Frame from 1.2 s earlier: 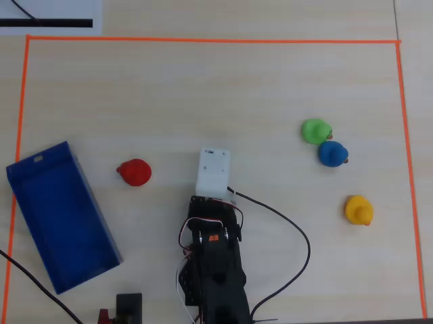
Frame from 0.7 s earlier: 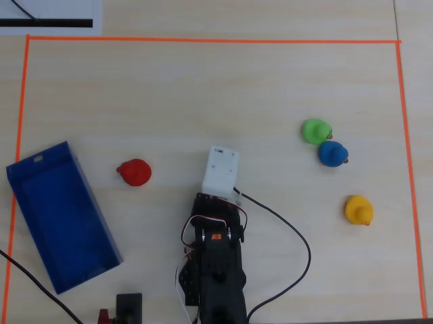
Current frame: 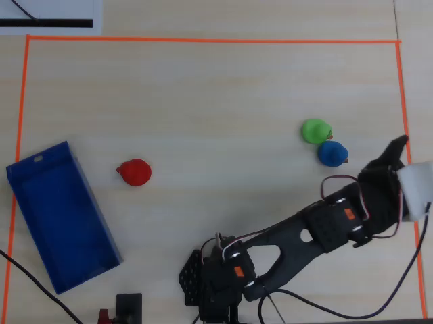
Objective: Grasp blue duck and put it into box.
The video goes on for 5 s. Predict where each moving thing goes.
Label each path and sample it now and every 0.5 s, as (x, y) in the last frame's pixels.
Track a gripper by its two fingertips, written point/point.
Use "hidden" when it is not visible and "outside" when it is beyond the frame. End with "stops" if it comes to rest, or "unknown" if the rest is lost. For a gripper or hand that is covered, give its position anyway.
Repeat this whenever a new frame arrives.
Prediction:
blue rubber duck: (333, 154) (333, 154) (333, 154) (333, 154) (333, 154) (333, 154) (332, 155) hidden hidden hidden (81, 220)
green rubber duck: (317, 131) (317, 131) (317, 131) (317, 131) (317, 131) (315, 130) (312, 126) stops
gripper: (425, 177)/(417, 145) (400, 192)/(393, 162) (350, 181)/(340, 155) (355, 172)/(346, 145) (351, 165)/(340, 139) (343, 166)/(333, 141) (341, 168)/(333, 149) (340, 166)/(337, 161) (324, 119)/(323, 113) (111, 163)/(105, 161) (71, 199)/(61, 199)

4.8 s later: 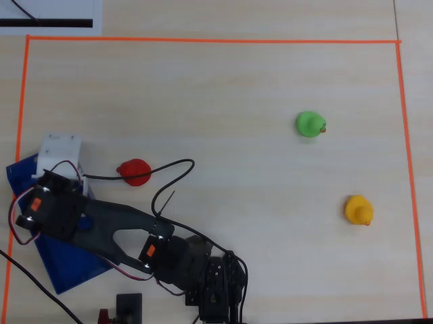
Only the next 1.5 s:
gripper: (71, 201)/(64, 200) (94, 192)/(56, 191) (167, 150)/(167, 150) (205, 179)/(205, 179)

